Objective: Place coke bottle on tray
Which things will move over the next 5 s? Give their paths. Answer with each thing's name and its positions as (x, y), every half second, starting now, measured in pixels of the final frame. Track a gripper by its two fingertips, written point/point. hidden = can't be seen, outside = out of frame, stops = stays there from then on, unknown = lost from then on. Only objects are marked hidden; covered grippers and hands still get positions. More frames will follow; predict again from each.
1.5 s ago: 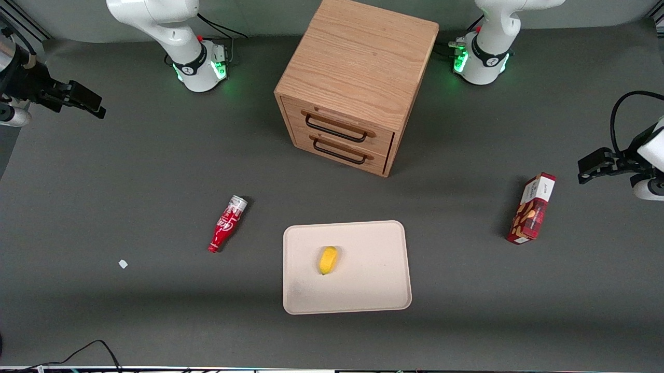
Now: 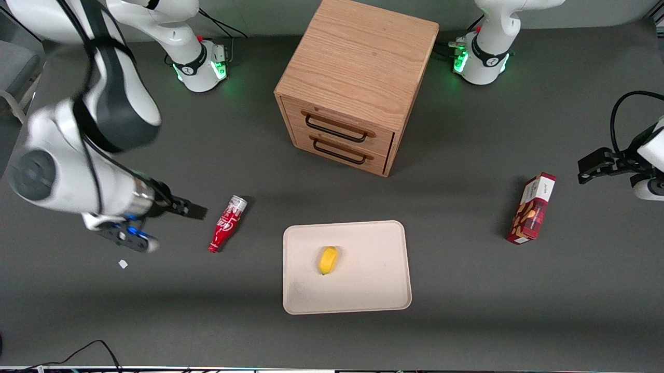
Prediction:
red coke bottle: (228, 222) (228, 222) (228, 222) (228, 222) (224, 223) (230, 225) (275, 252) (295, 261) (295, 265) (313, 267) (314, 267)
gripper: (175, 201)/(205, 212) (214, 221)/(238, 234) (221, 217)/(243, 230) (225, 218)/(238, 225) (218, 218)/(233, 223) (221, 218)/(240, 220) (277, 250)/(294, 251) (291, 257)/(306, 258) (284, 261)/(305, 263) (269, 258)/(298, 261) (166, 210)/(204, 213)

